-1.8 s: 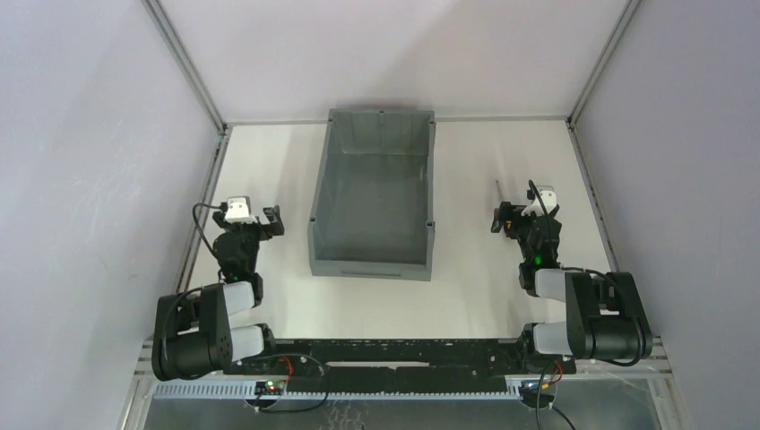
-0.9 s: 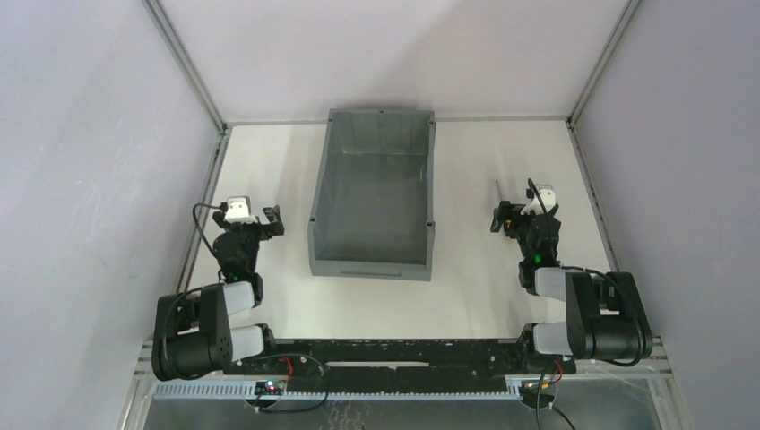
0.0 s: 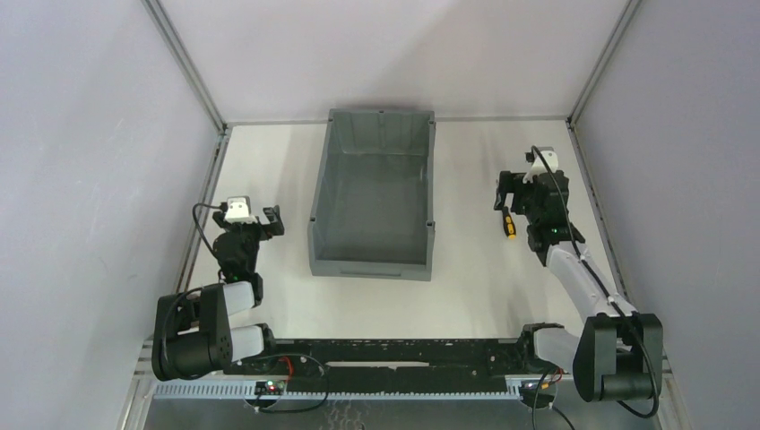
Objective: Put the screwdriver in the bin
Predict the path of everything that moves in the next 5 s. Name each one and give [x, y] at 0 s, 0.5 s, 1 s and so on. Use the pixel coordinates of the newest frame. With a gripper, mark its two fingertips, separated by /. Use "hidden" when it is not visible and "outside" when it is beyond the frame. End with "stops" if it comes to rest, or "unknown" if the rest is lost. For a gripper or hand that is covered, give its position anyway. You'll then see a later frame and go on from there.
yellow and black screwdriver: [506, 213] [506, 213] [506, 213] [506, 213] [506, 213] [504, 213] [503, 213] [503, 208] [506, 199] [503, 181] [497, 158]
right gripper: [496, 209]/[530, 211] [496, 211]/[530, 213] [492, 216]/[525, 217] [492, 222]/[522, 222] [493, 227]/[520, 226] [498, 228]/[514, 227] [500, 228]/[512, 227] [500, 225]/[512, 224] [502, 216]/[514, 214] [498, 199]/[511, 198] [491, 178]/[504, 177]

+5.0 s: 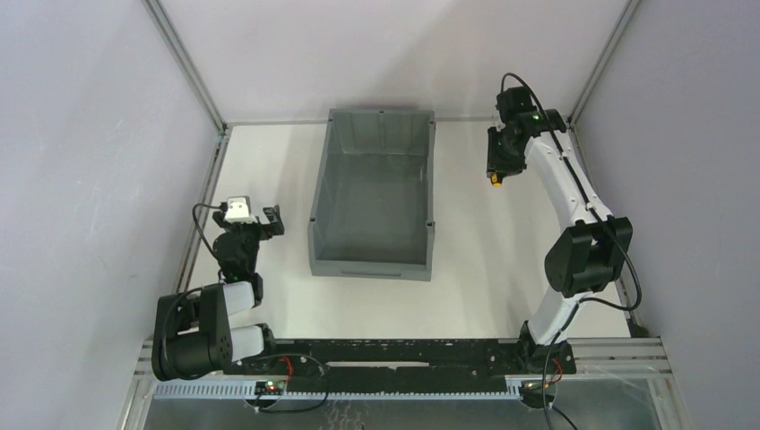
yellow and black screwdriver: [495, 156] [467, 140] [440, 129] [411, 153] [395, 174] [391, 186] [390, 194] [390, 202] stops
right gripper: [489, 176]/[502, 175] [461, 161]/[475, 161] [433, 150]/[448, 150] [404, 170]/[418, 171] [388, 189]/[401, 190] [384, 200]/[397, 201] [384, 208]/[396, 208] [384, 215]/[396, 215] [379, 216]/[400, 216] [374, 215]/[406, 215] [370, 193]/[411, 193]

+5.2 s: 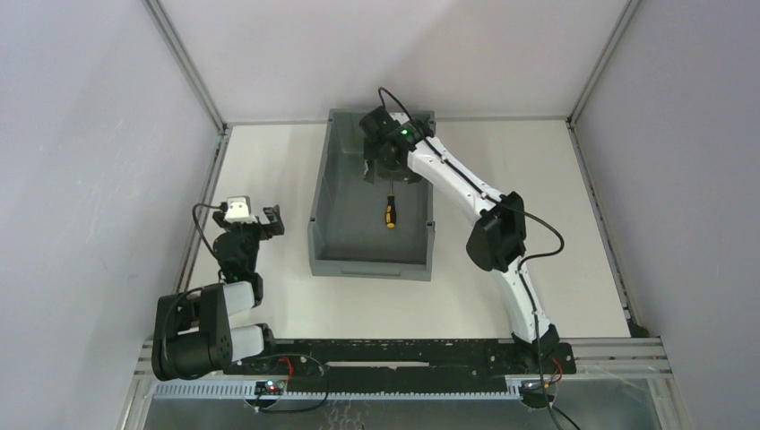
right gripper: [369, 183]/[413, 183] [387, 148]/[435, 150] [438, 147]/[484, 150] [494, 147]/[537, 156] [510, 175]/[549, 183] [503, 207]/[539, 215] [500, 220]/[535, 227] [498, 226]/[531, 233] stops

